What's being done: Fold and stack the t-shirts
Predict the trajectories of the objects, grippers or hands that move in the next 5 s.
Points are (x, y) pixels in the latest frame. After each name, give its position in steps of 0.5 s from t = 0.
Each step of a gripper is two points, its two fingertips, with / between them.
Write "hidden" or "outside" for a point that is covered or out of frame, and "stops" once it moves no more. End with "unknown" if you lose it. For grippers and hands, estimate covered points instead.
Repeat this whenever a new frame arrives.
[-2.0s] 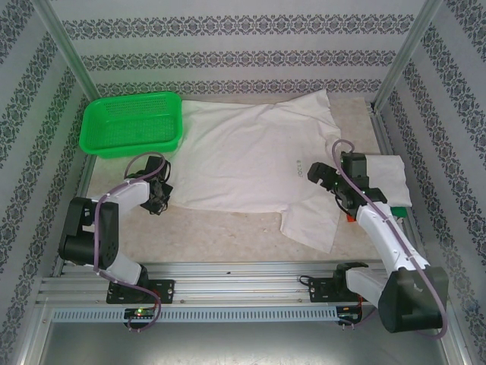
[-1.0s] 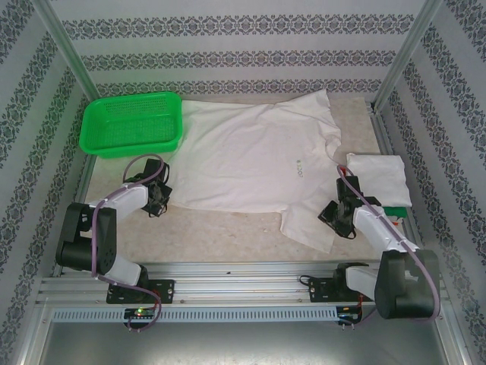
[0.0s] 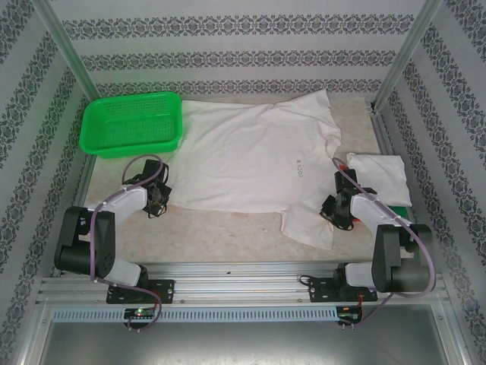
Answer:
white t-shirt: (261, 163) (261, 163) (261, 163) (261, 163) (261, 163) (261, 163) (262, 161) (261, 154) (260, 155) (260, 151) (259, 146)
robot's left gripper: (161, 201)/(161, 201) (161, 201)/(161, 201) (161, 201)/(161, 201) (161, 201)/(161, 201) (161, 202)/(161, 202) (161, 201)/(161, 201) (161, 198)/(161, 198) (158, 181)/(158, 181) (159, 181)/(159, 181) (160, 167)/(160, 167) (164, 155)/(164, 155)
robot's right gripper: (327, 217)/(330, 219) (325, 219)/(331, 225) (325, 224)/(325, 224) (324, 219)/(332, 225) (330, 218)/(330, 218) (326, 217)/(334, 223) (332, 217)/(332, 217) (339, 192)/(339, 192) (335, 204)/(335, 204) (340, 177)/(340, 177) (341, 159)/(341, 159)

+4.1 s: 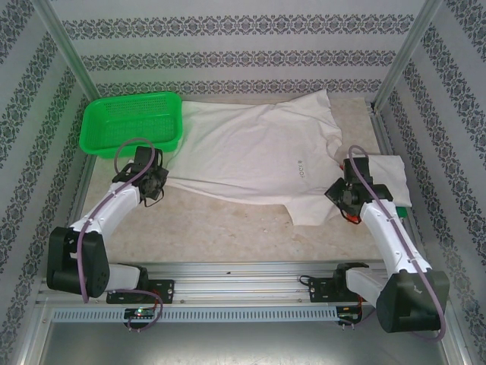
white t-shirt: (260, 155) (260, 150) (259, 145) (259, 141) (259, 140) (259, 140) (259, 140) (259, 140) (257, 151) (255, 163) (254, 167)
robot's left gripper: (159, 180)/(159, 180) (162, 162)/(162, 162) (164, 151)/(164, 151) (167, 149)/(167, 149) (168, 146)/(168, 146) (169, 149)/(169, 149) (160, 162)/(171, 146) (189, 166)/(202, 154) (177, 183)/(191, 170) (156, 200)/(170, 186) (160, 196)/(175, 182)
robot's right gripper: (337, 197)/(337, 197) (342, 170)/(342, 170) (340, 153)/(340, 153) (337, 149)/(337, 149) (337, 147)/(337, 147) (334, 147)/(334, 147) (327, 135)/(344, 146) (280, 158)/(295, 164) (277, 177)/(291, 183) (267, 194)/(282, 199) (296, 196)/(311, 205)

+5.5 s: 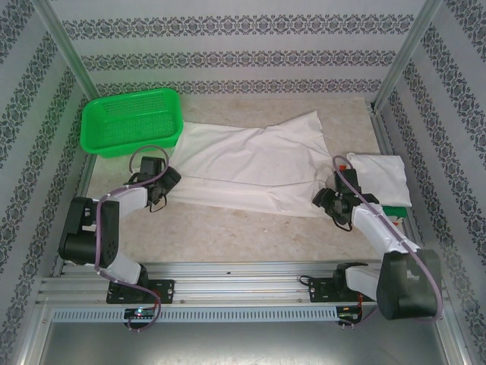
white t-shirt: (254, 167) (254, 167) (248, 175) (245, 182) (245, 183) (245, 183) (245, 183) (245, 183) (245, 183) (245, 184) (245, 189)
robot's left gripper: (160, 192)/(174, 177) (160, 188)/(175, 174) (158, 204)/(173, 189) (149, 218)/(168, 201) (159, 214)/(167, 202) (160, 203)/(168, 191) (162, 192)/(170, 181) (163, 192)/(170, 181) (161, 192)/(169, 181) (159, 186)/(174, 168) (167, 209)/(182, 193)
robot's right gripper: (319, 201)/(334, 212) (287, 185)/(304, 193) (293, 201)/(309, 209) (287, 193)/(304, 199) (275, 193)/(292, 198) (275, 193)/(292, 198) (249, 197)/(268, 190) (245, 204)/(257, 186) (252, 192)/(264, 175) (255, 184)/(273, 177) (280, 205)/(299, 209)

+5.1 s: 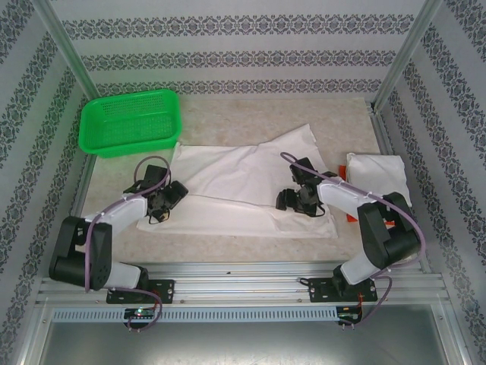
white t-shirt: (245, 189) (244, 197) (244, 199) (245, 198) (246, 196) (246, 196) (249, 196) (260, 194) stops
robot's left gripper: (167, 211)/(182, 194) (164, 230)/(181, 212) (165, 185)/(178, 171) (162, 168)/(175, 155) (162, 165)/(176, 151) (163, 161)/(176, 148) (164, 159)/(176, 147) (182, 153)/(193, 143) (188, 143)/(197, 136) (187, 144)/(194, 138) (189, 144)/(194, 139)
robot's right gripper: (281, 207)/(300, 211) (283, 210)/(302, 215) (267, 171)/(284, 175) (272, 161)/(289, 167) (281, 161)/(296, 168) (249, 159)/(266, 162) (249, 169)/(266, 174) (269, 168)/(285, 175) (270, 162)/(286, 168) stops

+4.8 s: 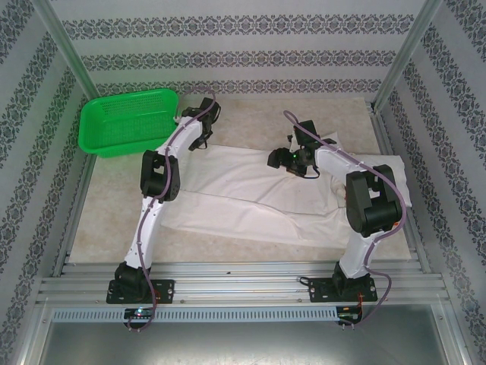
white t-shirt: (260, 194) (260, 194) (260, 194) (260, 194) (260, 193) (259, 193) (259, 191) (259, 190) (259, 180) (260, 182) (260, 192)
robot's left gripper: (188, 145)/(195, 139) (190, 143)/(194, 140) (189, 147)/(193, 143) (191, 146)/(191, 146) (191, 144)/(191, 143) (189, 139)/(189, 139) (190, 139)/(190, 139) (188, 140)/(188, 140) (182, 133)/(182, 133) (180, 142)/(180, 142) (176, 151)/(176, 151)
robot's right gripper: (271, 164)/(287, 170) (272, 163)/(288, 169) (273, 161)/(289, 167) (275, 159)/(290, 165) (314, 137)/(328, 146) (333, 128)/(343, 135) (329, 137)/(333, 139) (330, 124)/(330, 124) (325, 111)/(325, 111) (326, 124)/(326, 124) (334, 150)/(334, 150)

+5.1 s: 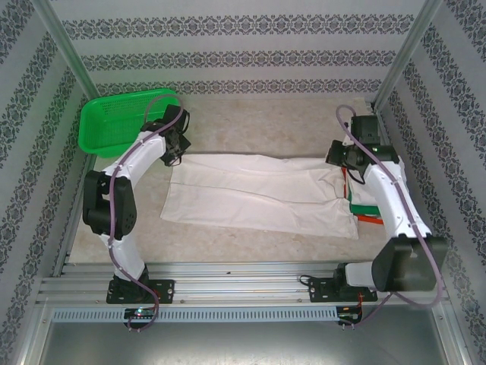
white t-shirt: (260, 194) (260, 201) (260, 202) (260, 203) stops
robot's left gripper: (175, 153)/(175, 153) (175, 163)/(175, 163) (175, 167)/(175, 167) (175, 182)/(175, 182) (174, 164)/(174, 164) (169, 186)/(169, 186) (168, 203)/(168, 203) (170, 209)/(170, 209) (162, 197)/(179, 183) (189, 202)/(206, 191) (188, 206)/(205, 196)
robot's right gripper: (335, 155)/(335, 155) (340, 172)/(340, 172) (339, 191)/(339, 191) (337, 204)/(337, 204) (340, 193)/(340, 193) (341, 197)/(341, 197) (340, 206)/(340, 206) (333, 215)/(333, 215) (327, 194)/(346, 202) (299, 199)/(309, 201) (299, 197)/(299, 197)

